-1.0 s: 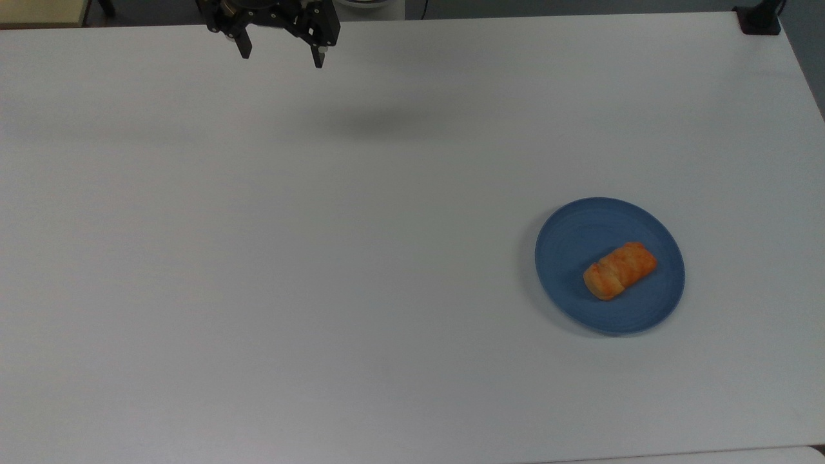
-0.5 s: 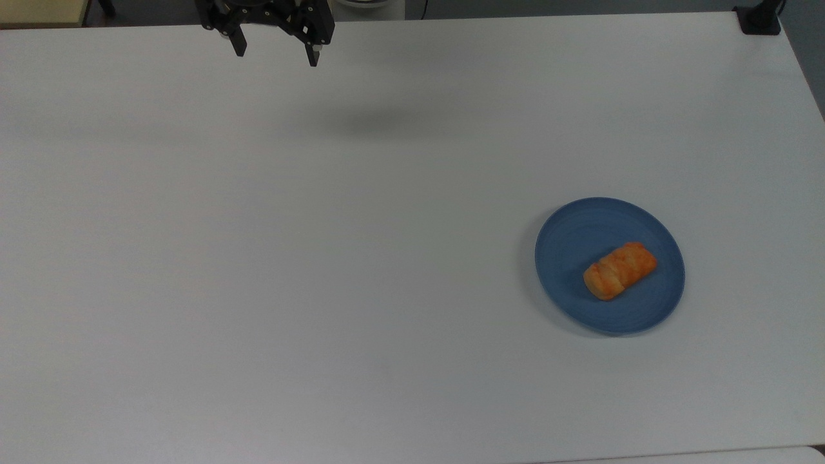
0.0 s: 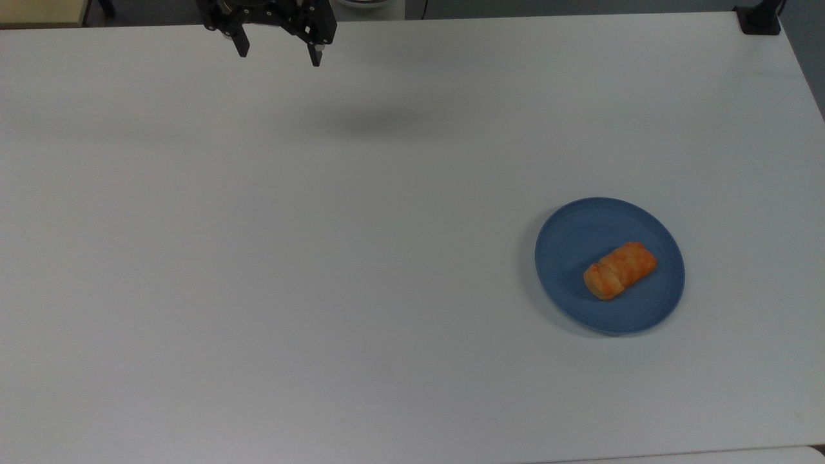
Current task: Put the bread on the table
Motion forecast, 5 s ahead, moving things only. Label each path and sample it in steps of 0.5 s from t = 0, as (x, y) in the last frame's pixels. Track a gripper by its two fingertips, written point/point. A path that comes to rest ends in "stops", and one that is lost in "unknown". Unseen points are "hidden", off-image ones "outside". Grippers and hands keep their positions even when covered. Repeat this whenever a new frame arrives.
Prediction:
golden bread roll: (620, 271) (620, 271) (620, 271) (620, 271) (620, 271) (620, 271) (620, 271) (619, 271) (619, 272) (619, 273) (509, 236)
gripper: (250, 54)/(315, 63) (348, 68)/(411, 82) (474, 153)/(533, 180) (537, 196)/(593, 224) (554, 223)/(605, 251) (573, 234)/(626, 260) (584, 249)/(639, 274) (591, 259)/(640, 279) (609, 273)/(617, 276) (608, 273)/(616, 276) (498, 237)/(505, 238)

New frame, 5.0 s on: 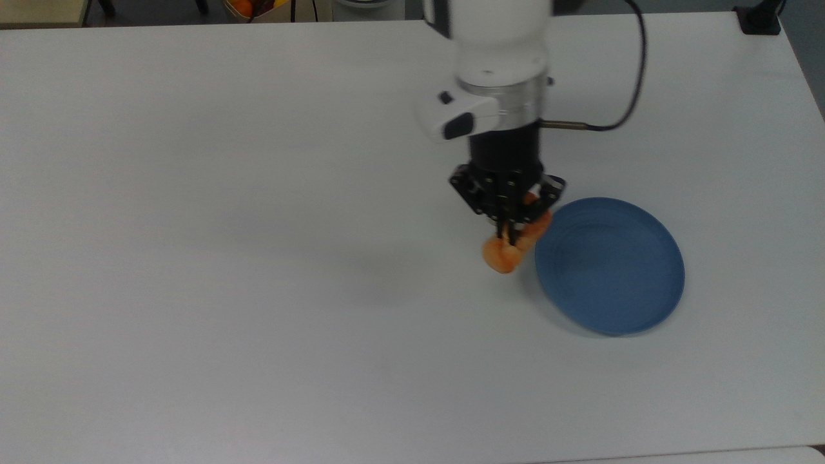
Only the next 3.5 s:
golden bread roll: (517, 236) (379, 233) (352, 258) (344, 274) (351, 289) (358, 293) stops
gripper: (507, 240)/(514, 242) (366, 237)/(372, 237) (335, 263)/(341, 263) (335, 283)/(341, 283) (342, 299)/(351, 299) (331, 300)/(363, 298) (319, 296)/(376, 291) (330, 282)/(388, 278)

